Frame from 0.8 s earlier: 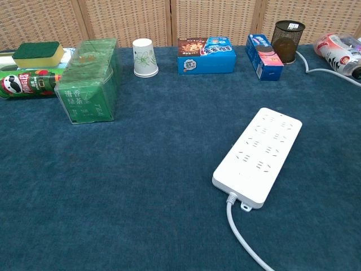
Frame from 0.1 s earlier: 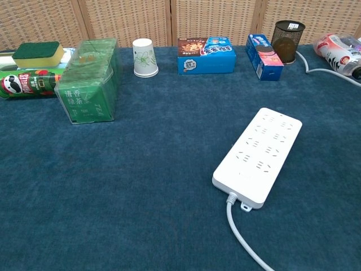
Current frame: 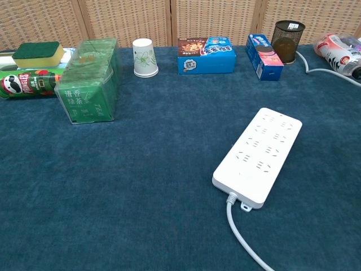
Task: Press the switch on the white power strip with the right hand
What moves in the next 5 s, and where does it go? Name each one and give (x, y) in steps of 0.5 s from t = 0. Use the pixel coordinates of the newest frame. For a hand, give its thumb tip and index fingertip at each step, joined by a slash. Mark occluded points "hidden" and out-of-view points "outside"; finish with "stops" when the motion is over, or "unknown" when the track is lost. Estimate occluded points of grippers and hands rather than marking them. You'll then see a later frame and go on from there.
silver five-fingered robot hand: outside (360, 104)/(315, 90) (314, 132)/(275, 126) (281, 152)/(248, 151) (271, 164)/(244, 165) (269, 169)/(245, 171) (265, 170)/(243, 173) (265, 173)/(243, 175) (266, 174)/(243, 176) (270, 137)/(245, 139) (307, 82)/(291, 74)

